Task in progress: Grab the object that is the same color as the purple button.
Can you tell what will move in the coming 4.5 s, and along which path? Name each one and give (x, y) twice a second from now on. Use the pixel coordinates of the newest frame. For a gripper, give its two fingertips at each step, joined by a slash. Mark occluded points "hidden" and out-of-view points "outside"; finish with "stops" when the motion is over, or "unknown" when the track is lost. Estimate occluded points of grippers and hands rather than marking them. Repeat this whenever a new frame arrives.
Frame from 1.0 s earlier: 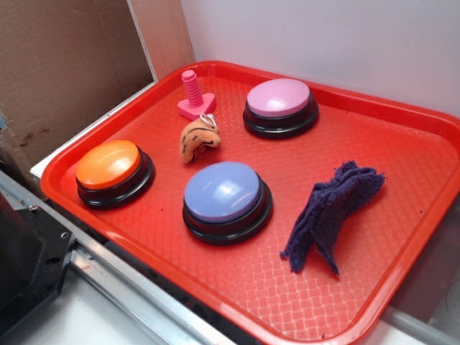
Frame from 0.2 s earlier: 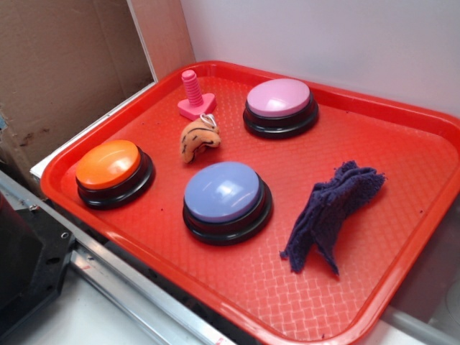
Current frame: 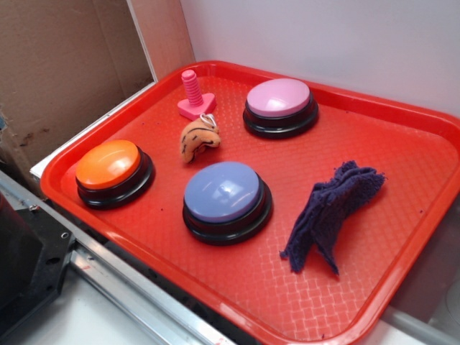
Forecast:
robot's right gripper: outside (286, 22)/(315, 51) (313, 134)/(328, 177) (319, 180)/(331, 226) (279, 214)/(287, 255) (283, 218)/(288, 237) (298, 206)/(302, 222) (292, 186)/(304, 222) (322, 172)/(337, 215) (313, 189)/(326, 220)

